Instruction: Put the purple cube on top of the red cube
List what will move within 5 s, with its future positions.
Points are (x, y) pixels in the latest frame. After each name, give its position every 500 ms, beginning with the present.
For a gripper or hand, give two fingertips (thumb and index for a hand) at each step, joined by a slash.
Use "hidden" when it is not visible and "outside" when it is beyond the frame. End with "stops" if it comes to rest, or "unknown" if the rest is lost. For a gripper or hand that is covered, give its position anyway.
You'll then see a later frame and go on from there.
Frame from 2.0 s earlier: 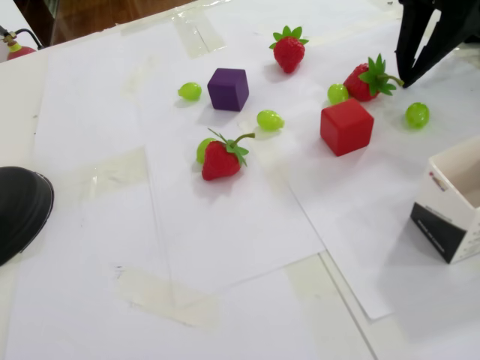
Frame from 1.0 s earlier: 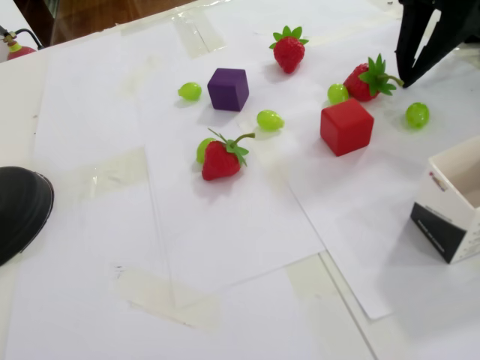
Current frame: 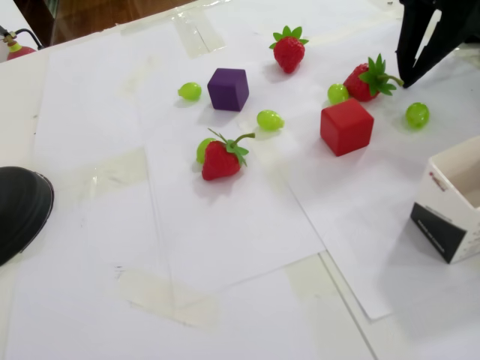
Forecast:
purple cube: (228, 89) (228, 89) (228, 89) (228, 89) (228, 89) (228, 89) (228, 89) (230, 89) (240, 91) (246, 63) (289, 25)
black robot gripper: (403, 83)/(406, 87) outside outside outside (226, 31)/(231, 36) (220, 63)/(237, 69) (208, 80)/(251, 89) (212, 88)/(253, 98) (224, 80)/(260, 96) (230, 50)/(268, 70) (271, 14)/(315, 32)

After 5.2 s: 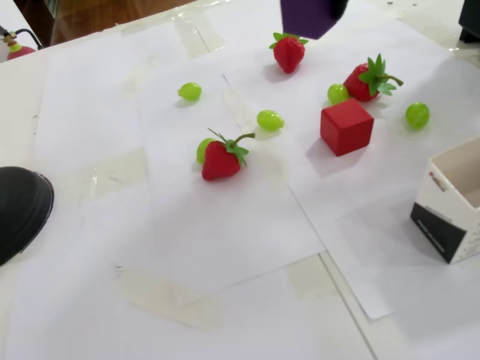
purple cube: (311, 10) (347, 35) (351, 62) (343, 70) (329, 79) (282, 86) (254, 88) (254, 88) (254, 88) (256, 88) (267, 88)
black robot gripper: (292, 0)/(337, 16) (327, 20)/(375, 43) (329, 45)/(377, 72) (321, 52)/(367, 80) (310, 60)/(356, 82) (292, 67)/(344, 85) (256, 71)/(312, 88) (214, 75)/(267, 88) (222, 85)/(272, 97) (237, 88)/(279, 101) (249, 80)/(284, 101)

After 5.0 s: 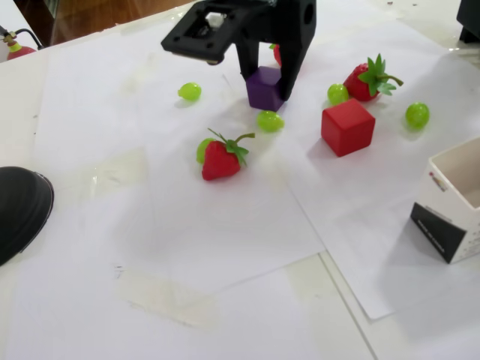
purple cube: (267, 88) (287, 49) (333, 63) (353, 90) (349, 101) (348, 101) (345, 99) stops
black robot gripper: (249, 80)/(284, 101) (269, 34)/(308, 65) (312, 49)/(355, 81) (330, 77)/(374, 108) (325, 88)/(368, 118) (323, 89)/(367, 119) (312, 88)/(367, 120) (299, 77)/(380, 121) (305, 50)/(391, 93) outside outside

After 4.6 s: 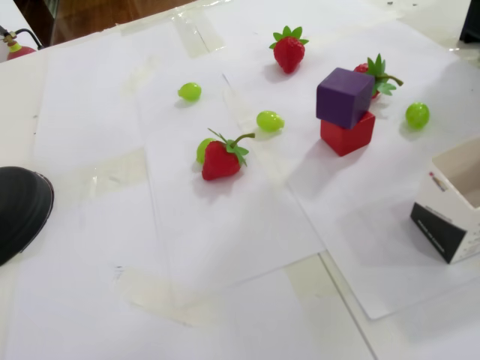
purple cube: (345, 97) (345, 97) (345, 97) (340, 95) (354, 114) (380, 146) stops
red cube: (347, 127) (347, 127) (347, 127) (343, 128) (339, 126) (293, 76) (229, 21) (244, 54) (253, 74) stops
black robot gripper: outside outside (381, 47)/(384, 52) (367, 59)/(370, 63) (362, 67)/(365, 72) (367, 69)/(370, 74) (375, 56)/(378, 60) (388, 21)/(392, 25) (397, 0)/(401, 4) outside (420, 45)/(430, 59)
human hand: outside outside outside outside (339, 131)/(305, 125) (288, 92)/(261, 83) (245, 2)/(192, 13) outside outside outside outside

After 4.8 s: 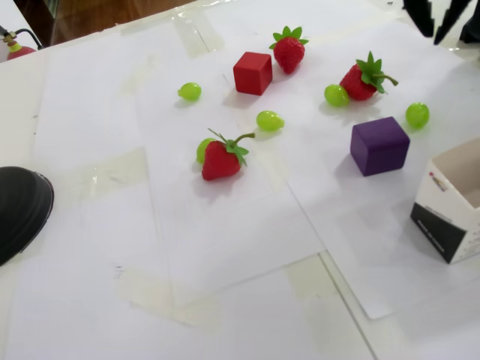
purple cube: (380, 146) (380, 146) (380, 146) (380, 146) (380, 146) (386, 142) (367, 105) (298, 29) (247, 18) (244, 31) (249, 38)
black robot gripper: (429, 37)/(436, 44) (408, 58)/(422, 81) (386, 79)/(409, 117) (365, 100)/(396, 154) (363, 117)/(389, 167) (368, 125)/(392, 170) (351, 89)/(375, 130) (283, 12)/(307, 52) (233, 0)/(256, 37) (227, 17)/(255, 51) (232, 26)/(260, 57)

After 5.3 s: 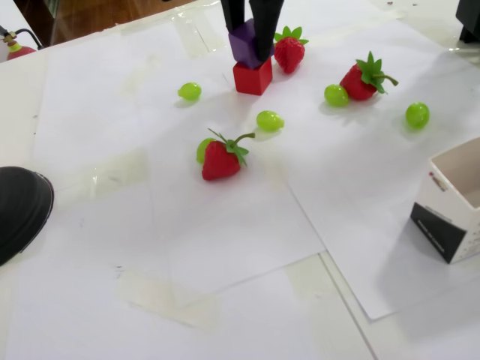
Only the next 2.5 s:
black robot gripper: (235, 31)/(263, 61) (221, 37)/(260, 63) (227, 22)/(272, 54) (252, 17)/(293, 48) (303, 26)/(329, 46) (355, 35)/(364, 44)

